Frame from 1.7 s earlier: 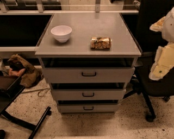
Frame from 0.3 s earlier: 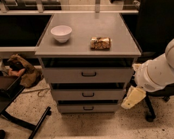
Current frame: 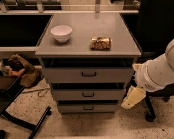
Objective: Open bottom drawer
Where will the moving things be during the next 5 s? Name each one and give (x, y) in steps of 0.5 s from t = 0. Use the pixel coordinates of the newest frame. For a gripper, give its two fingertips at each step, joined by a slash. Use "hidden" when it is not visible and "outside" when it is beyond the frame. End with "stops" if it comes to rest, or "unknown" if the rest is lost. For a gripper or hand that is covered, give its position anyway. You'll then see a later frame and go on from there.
white gripper with yellow fingers: (133, 65)/(123, 107) (125, 83)/(114, 119) (119, 94)/(107, 127) (114, 100)/(102, 132) (109, 106)/(98, 137) (104, 108)/(93, 137) (101, 111)/(90, 137) (99, 113)/(89, 138) (97, 114)/(86, 138) (97, 115)/(84, 137) (99, 112)/(83, 132)

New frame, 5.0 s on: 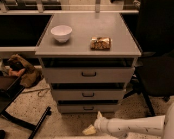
white gripper with yellow fingers: (99, 112)/(83, 132) (98, 109)/(82, 129) (97, 107)/(81, 127) (95, 103)/(80, 120) (94, 102)/(79, 120) (93, 101)/(79, 118) (92, 100)/(79, 116) (92, 100)/(79, 115) (92, 101)/(79, 116) (92, 101)/(80, 117) (93, 103)/(80, 119)

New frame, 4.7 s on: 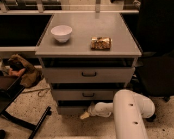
gray drawer with black handle: (88, 108) (88, 109) (88, 111) (88, 113) (88, 115) (88, 115) (88, 116) (88, 117) (89, 120) (89, 121) (89, 121)
white gripper with yellow fingers: (92, 102)/(80, 118) (93, 104)/(80, 120) (93, 107)/(80, 123) (94, 110)/(81, 127) (96, 116)/(82, 133) (95, 116)/(82, 133) (96, 117)/(82, 134) (96, 119)/(83, 136) (97, 123)/(83, 138) (98, 125)/(84, 138) (98, 127)/(84, 138)

